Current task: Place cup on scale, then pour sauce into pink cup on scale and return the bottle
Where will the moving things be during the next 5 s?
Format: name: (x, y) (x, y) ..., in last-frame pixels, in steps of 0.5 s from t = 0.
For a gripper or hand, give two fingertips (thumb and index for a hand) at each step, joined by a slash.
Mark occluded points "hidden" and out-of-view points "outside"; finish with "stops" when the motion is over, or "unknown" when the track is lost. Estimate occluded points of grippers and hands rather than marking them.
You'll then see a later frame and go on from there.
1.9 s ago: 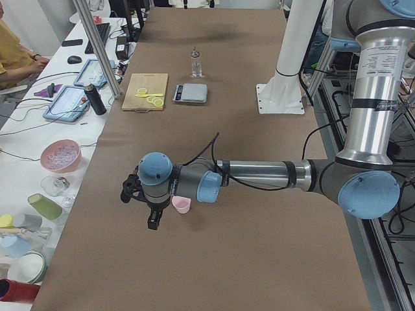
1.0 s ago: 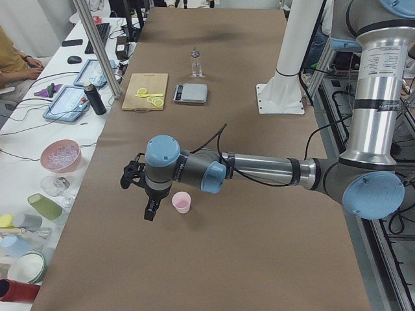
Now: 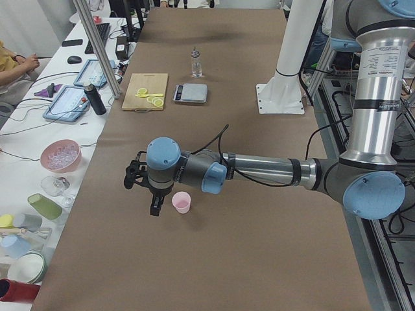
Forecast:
hand on the left: (34, 56)/(38, 59) (46, 45)/(50, 44) (58, 33)/(63, 30) (70, 21)/(75, 15) (73, 21)/(78, 16) (74, 20)/(80, 17) (76, 20)/(82, 19) (77, 20)/(82, 19) (77, 20)/(82, 18) (76, 19)/(81, 17) (74, 20)/(78, 17)
hand on the right: (36, 58)/(39, 62) (51, 47)/(55, 50) (66, 37)/(71, 38) (81, 26)/(86, 26) (81, 25)/(86, 25) (80, 24)/(86, 25) (80, 23)/(85, 25) (79, 23)/(84, 25) (79, 22)/(84, 24) (78, 21)/(82, 21) (71, 23)/(74, 22)
robot's left gripper: (157, 211)/(164, 188) (156, 209)/(163, 188) (153, 206)/(161, 186) (156, 214)/(164, 195) (165, 220)/(173, 201) (168, 220)/(176, 201) (171, 216)/(179, 198) (172, 215)/(180, 199) (174, 214)/(179, 202) (177, 210)/(178, 207) (175, 200)/(175, 200)
robot's right gripper: (186, 10)/(185, 4) (186, 10)/(185, 5) (186, 11)/(185, 5) (188, 11)/(187, 5) (196, 15)/(194, 10) (199, 25)/(197, 20) (199, 29)/(196, 24) (199, 32)/(196, 28) (201, 36)/(198, 31) (202, 37)/(200, 33) (203, 38)/(200, 34)

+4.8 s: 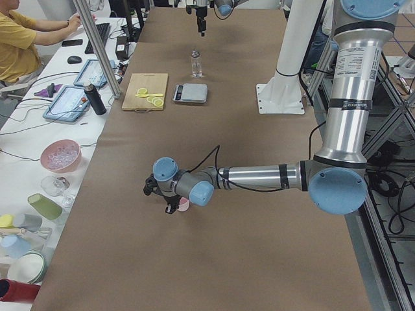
pink cup: (182, 201) hidden hidden hidden (200, 97) (203, 93) (207, 89) (209, 85) (203, 83) (197, 81) (194, 80)
hand on the left: (76, 18)/(80, 16) (72, 24)/(76, 21) (67, 30)/(72, 27) (62, 38)/(66, 35) (57, 46)/(61, 43) (55, 49)/(59, 47) (55, 51)/(59, 50) stops
hand on the right: (77, 19)/(80, 18) (59, 29)/(62, 31) (41, 38)/(45, 43) outside outside outside outside outside outside outside outside
robot's left gripper: (177, 207)/(177, 206) (173, 174)/(173, 173) (182, 138)/(182, 137) (193, 116)/(193, 116) (198, 101)/(198, 100) (203, 97)/(203, 96) (208, 95)/(208, 95) (210, 89)/(210, 89) (203, 86)/(203, 86) (197, 85)/(197, 85) (193, 86)/(193, 85)
robot's right gripper: (203, 38)/(200, 34) (203, 39)/(200, 35) (203, 43)/(198, 39) (205, 51)/(200, 46) (207, 57)/(202, 51) (207, 60)/(202, 54) (204, 60)/(199, 54) (202, 60)/(197, 53) (201, 61)/(196, 54) (199, 62)/(194, 55) (198, 64)/(193, 57)

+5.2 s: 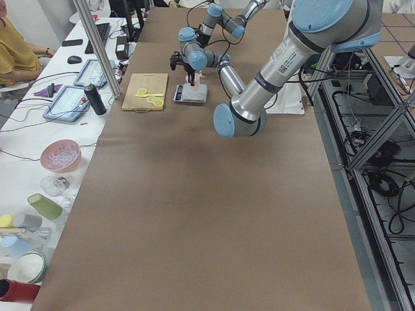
robot's left gripper: (193, 86)/(193, 86) (193, 86)/(193, 86) (190, 86)/(190, 85) (189, 87)/(189, 87) (190, 88)/(190, 87) (192, 89)/(192, 89) (192, 90)/(192, 89) (192, 89)/(192, 89) (191, 89)/(193, 82) (191, 86)/(194, 75) (189, 90)/(191, 77)

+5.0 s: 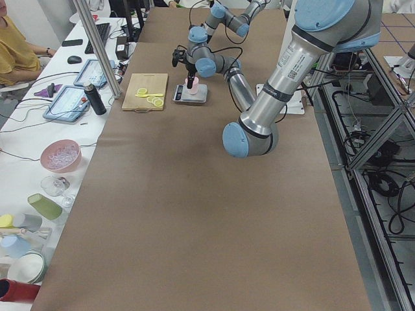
hand on the left: (54, 52)/(58, 52) (54, 52)/(58, 51) (53, 46)/(57, 44) (50, 38)/(55, 37) (47, 39)/(53, 41) (41, 44)/(48, 47) (31, 55)/(37, 59) (21, 66)/(27, 72) (17, 70)/(23, 75) (15, 72)/(21, 77) (13, 73)/(19, 79)
hand on the right: outside outside outside outside outside (28, 87)/(31, 89) (27, 89)/(30, 91) (25, 91)/(29, 93) (22, 89)/(26, 91) (19, 86)/(22, 88) (15, 83)/(19, 85)
robot's left gripper: (189, 89)/(191, 76) (182, 101)/(185, 88) (172, 115)/(177, 101) (167, 135)/(173, 120) (165, 150)/(170, 135) (164, 158)/(170, 143) (166, 163)/(172, 147) (166, 171)/(172, 154) (161, 190)/(167, 171) (157, 205)/(163, 184) (154, 216)/(160, 194)
robot's right gripper: (195, 62)/(192, 56) (193, 59)/(190, 52) (193, 58)/(191, 50) (194, 57)/(191, 48) (195, 59)/(191, 50) (193, 63)/(189, 53) (192, 62)/(188, 53) (190, 58)/(186, 48) (190, 56)/(186, 47) (189, 56)/(185, 47) (190, 59)/(186, 50)

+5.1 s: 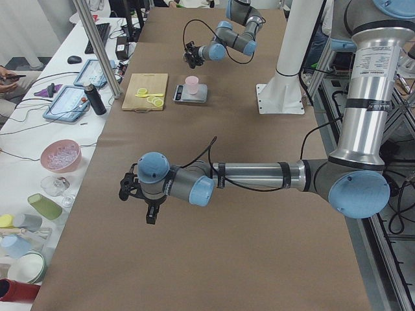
robot's left gripper: (154, 219)/(159, 196) (152, 228)/(157, 204) (151, 234)/(156, 209) (148, 237)/(152, 211) (146, 238)/(150, 211) (143, 237)/(147, 210) stops

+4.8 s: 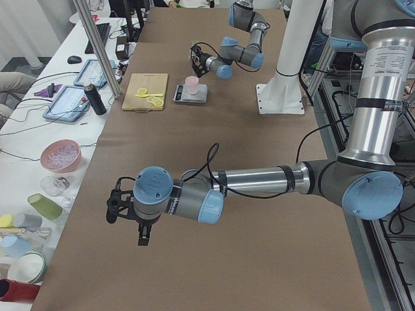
clear glass sauce bottle: (195, 57) (189, 56) (183, 55) (177, 52) (170, 45) (163, 39) (171, 32) (179, 31) (187, 30) (192, 31) (191, 32)
robot's left gripper: (143, 238)/(147, 211) (142, 237)/(146, 210) (141, 235)/(145, 208) (139, 231)/(143, 204) (135, 224)/(140, 197) (129, 216)/(136, 190) (121, 218)/(129, 192) (119, 215)/(128, 190) stops
robot's right gripper: (196, 58)/(192, 49) (195, 60)/(191, 51) (189, 60)/(185, 50) (179, 61)/(176, 51) (169, 56)/(166, 47) (165, 46)/(162, 39) (172, 38)/(170, 32) (184, 32)/(182, 26) (191, 32)/(189, 27) (192, 36)/(190, 32) (191, 36)/(189, 32)

